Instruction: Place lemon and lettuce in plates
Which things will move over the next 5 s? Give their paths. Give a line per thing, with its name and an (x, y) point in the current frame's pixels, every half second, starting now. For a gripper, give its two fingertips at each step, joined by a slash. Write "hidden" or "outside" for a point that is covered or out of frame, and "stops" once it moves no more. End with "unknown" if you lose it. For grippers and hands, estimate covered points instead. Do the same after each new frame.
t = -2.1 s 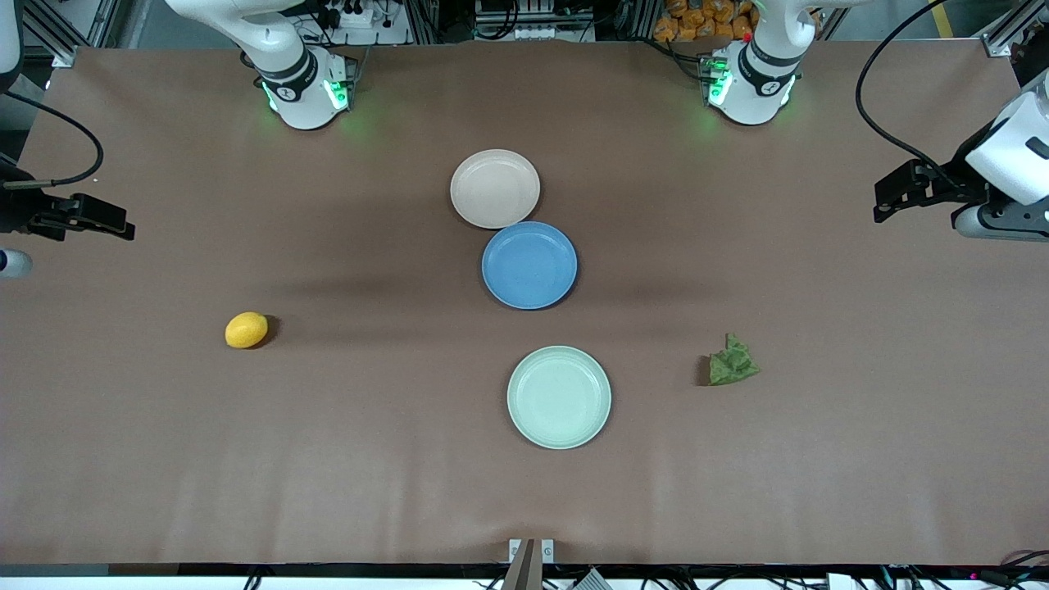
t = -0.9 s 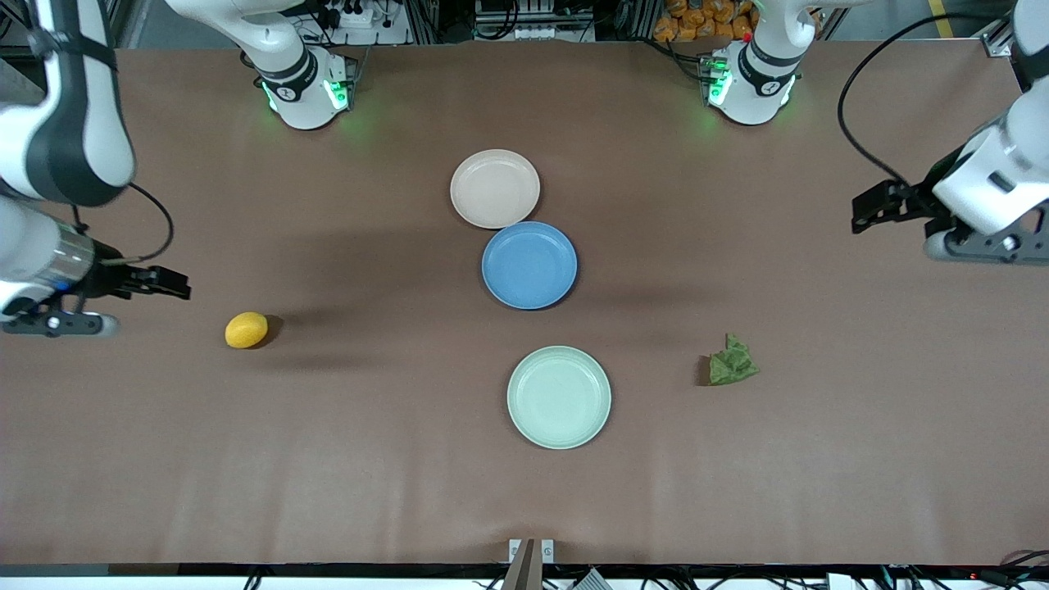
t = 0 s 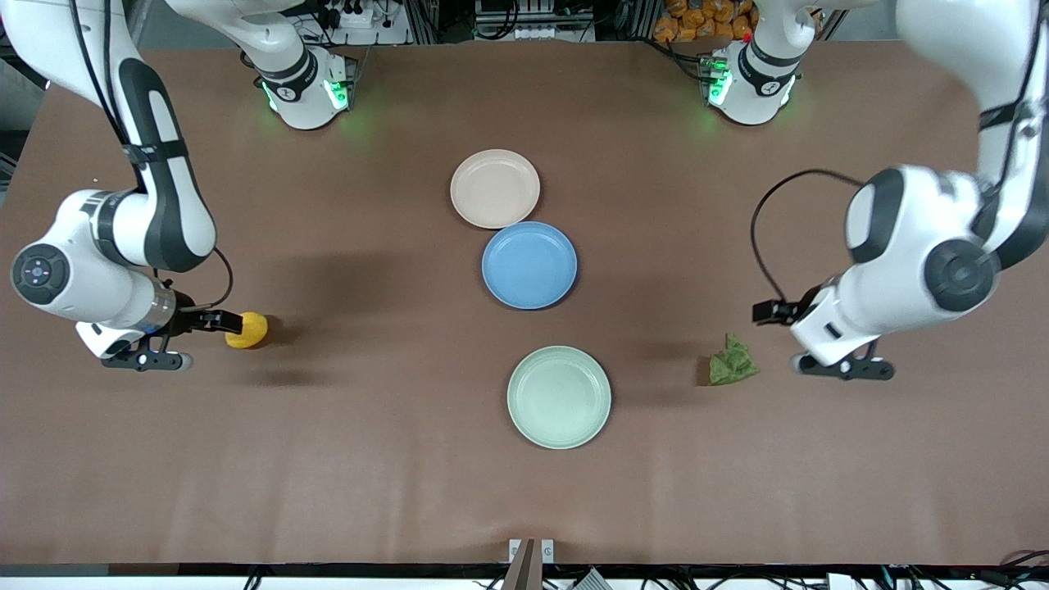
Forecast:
yellow lemon: (246, 329) (246, 329) (246, 329) (246, 329) (246, 329) (258, 326) (284, 313) (338, 284) (416, 245) (470, 214) (484, 201)
green lettuce leaf: (731, 362) (731, 362) (731, 362) (731, 362) (731, 362) (728, 367) (707, 378) (652, 386) (598, 388) (579, 395) (577, 406)
robot's left gripper: (762, 320)/(815, 323) (720, 354)/(768, 358) (706, 360)/(752, 364) (705, 364)/(749, 368) (705, 367)/(744, 369) (722, 377)/(729, 377) (703, 390)/(704, 390) (654, 391)/(655, 391) (583, 387)/(584, 387) (575, 401)/(596, 393) (579, 402)/(622, 388)
robot's right gripper: (191, 327)/(237, 329) (214, 330)/(257, 332) (220, 335)/(263, 337) (228, 336)/(263, 337) (229, 336)/(265, 337) (226, 337)/(263, 337) (266, 324)/(302, 322) (317, 292)/(355, 288) (394, 258)/(432, 247) (453, 213)/(487, 197) (467, 200)/(498, 185)

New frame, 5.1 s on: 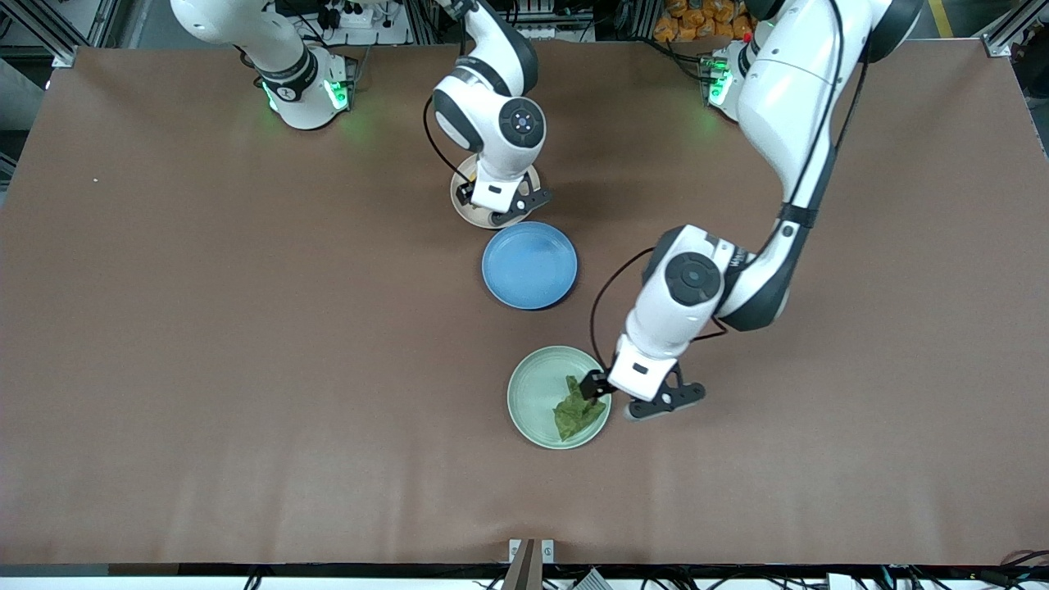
robot's left gripper: (592, 401)/(636, 388) (658, 398)/(705, 390) (706, 369)/(755, 362) (755, 335)/(806, 329) (775, 301)/(830, 295) (802, 276)/(866, 275) (830, 238)/(900, 240) (852, 228)/(925, 232) (857, 220)/(930, 224) stops
robot's right gripper: (471, 198)/(501, 183) (471, 208)/(508, 193) (457, 232)/(498, 218) (407, 271)/(454, 263) (307, 322)/(358, 320) (212, 343)/(264, 343) (165, 308)/(220, 311) (109, 258)/(170, 261) (94, 232)/(156, 234) (78, 231)/(140, 235) (71, 229)/(132, 234)

